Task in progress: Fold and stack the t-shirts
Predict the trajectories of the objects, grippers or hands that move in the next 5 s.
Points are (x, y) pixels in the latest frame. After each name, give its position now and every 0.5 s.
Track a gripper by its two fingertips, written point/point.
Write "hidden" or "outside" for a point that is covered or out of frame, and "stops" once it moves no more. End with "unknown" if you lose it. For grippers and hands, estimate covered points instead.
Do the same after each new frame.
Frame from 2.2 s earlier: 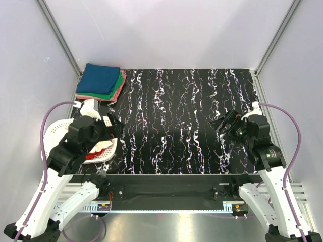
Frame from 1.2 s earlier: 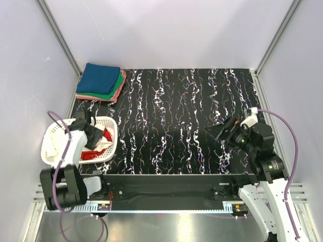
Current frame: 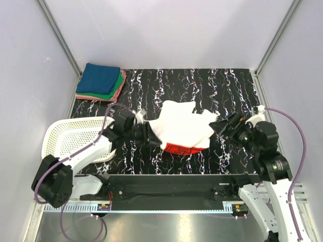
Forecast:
white t-shirt with red print: (183, 129) (181, 129) (181, 129) (183, 126) (188, 105) (194, 97) (198, 104) (199, 105) (198, 106) (189, 109) (183, 109)
robot's left gripper: (158, 144)/(162, 142) (145, 138)/(155, 134) (138, 129)/(148, 126) (146, 128)/(146, 128) (133, 67)/(135, 66) (142, 109)/(149, 106) (158, 98)/(167, 95) (165, 97)/(171, 93) (168, 98)/(168, 98) (160, 102)/(160, 102) (160, 116)/(160, 116)
robot's right gripper: (210, 123)/(221, 129) (195, 121)/(205, 126) (191, 117)/(202, 119) (192, 115)/(192, 115) (200, 61)/(200, 61) (222, 122)/(222, 122) (225, 111)/(232, 115) (189, 112)/(198, 113) (200, 104)/(200, 104) (188, 110)/(197, 110) (179, 121)/(187, 121)

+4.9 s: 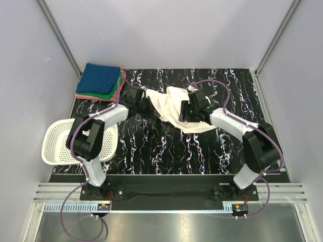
white t-shirt with red print: (183, 109) (182, 111) (182, 116) (185, 115) (186, 109) (186, 117) (183, 129) stops
robot's left gripper: (160, 115)/(160, 115) (154, 117)/(154, 117) (140, 118)/(140, 118) (119, 107)/(119, 107) (116, 98)/(116, 98) (134, 144)/(135, 144) (127, 137)/(136, 132) (131, 136)/(140, 132) (140, 129)/(140, 129) (139, 144)/(144, 143) (146, 131)/(154, 129)
robot's right gripper: (179, 120)/(188, 120) (191, 113)/(191, 113) (220, 88)/(220, 88) (239, 80)/(239, 80) (248, 76)/(248, 76) (242, 104)/(245, 105) (202, 103)/(211, 105) (168, 124)/(175, 123) (165, 116)/(165, 116) (181, 133)/(181, 133) (189, 149)/(189, 149)

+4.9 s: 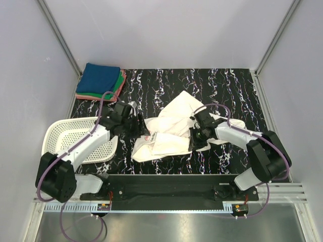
white t-shirt with red print: (182, 128) (182, 128) (182, 128) (182, 128) (182, 128) (174, 125) (172, 122) (172, 122) (170, 122) (175, 122) (180, 124)
robot's left gripper: (141, 137)/(150, 134) (154, 136)/(160, 136) (154, 137)/(160, 137) (156, 136)/(160, 136) (159, 133)/(159, 133) (124, 94)/(124, 94) (118, 102)/(118, 102) (121, 102)/(121, 102) (120, 99)/(120, 99) (109, 97)/(109, 97) (114, 107)/(114, 107)
robot's right gripper: (189, 150)/(189, 150) (188, 148)/(189, 148) (188, 147)/(188, 147) (188, 146)/(188, 146) (188, 145)/(188, 145) (168, 97)/(174, 97) (198, 142)/(204, 143) (196, 149)/(203, 150) (204, 136)/(204, 136) (225, 112)/(225, 112) (192, 107)/(199, 108)

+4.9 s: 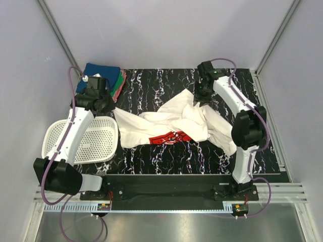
white t-shirt with red print: (180, 124) (180, 124) (179, 123) (186, 107) (182, 117) (181, 124) (181, 126) (172, 117) (171, 119) (172, 123) (173, 124)
robot's left gripper: (114, 108)/(114, 108) (115, 106)/(115, 106) (115, 102)/(115, 102) (92, 83)/(92, 83) (98, 97)/(98, 97) (103, 111)/(103, 111) (107, 113)/(107, 113) (104, 74)/(104, 74) (109, 79)/(109, 79) (112, 95)/(112, 95) (111, 97)/(111, 97)
robot's right gripper: (194, 105)/(199, 105) (204, 114)/(210, 116) (202, 118)/(203, 118) (252, 85)/(252, 85) (231, 91)/(232, 91) (196, 110)/(202, 110) (204, 115)/(210, 119) (196, 116)/(197, 116) (225, 81)/(228, 82) (201, 114)/(205, 115) (196, 118)/(200, 120)

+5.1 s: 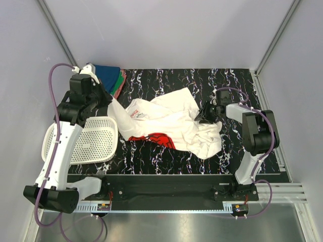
white t-shirt with red print: (173, 124) (173, 124) (172, 121) (173, 113) (172, 93) (172, 97) (179, 134) (167, 100) (157, 74) (159, 141) (173, 138)
robot's left gripper: (111, 97)/(111, 97) (112, 98)/(112, 98) (109, 95)/(109, 95) (98, 89)/(98, 89) (71, 51)/(71, 51) (26, 68)/(26, 68) (49, 42)/(49, 42) (81, 18)/(81, 18) (44, 49)/(44, 49) outside (98, 41)/(98, 41)
robot's right gripper: (195, 120)/(200, 122) (192, 119)/(195, 121) (203, 105)/(203, 105) (221, 90)/(221, 90) (254, 47)/(254, 47) (316, 59)/(316, 59) (306, 44)/(306, 44) (264, 28)/(264, 28) (290, 50)/(290, 50) outside (272, 60)/(272, 60)

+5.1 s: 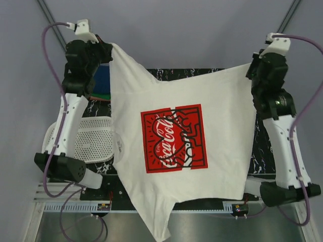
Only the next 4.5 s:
white t-shirt with red print: (177, 136) (184, 110) (185, 109) (185, 110) (186, 114) stops
robot's left gripper: (109, 45)/(109, 45) (132, 58)/(132, 58) (134, 52)/(134, 52) (138, 68)/(138, 68) (141, 79)/(141, 79) (141, 91)/(141, 91) (144, 102)/(144, 102) (142, 106)/(143, 106) (142, 109)/(145, 110) (135, 113)/(140, 113)
robot's right gripper: (258, 61)/(258, 61) (245, 71)/(245, 71) (245, 63)/(245, 63) (244, 68)/(244, 68) (245, 80)/(245, 80) (242, 86)/(242, 86) (239, 94)/(241, 95) (240, 97)/(243, 100) (244, 109)/(247, 111) (247, 113)/(250, 117)

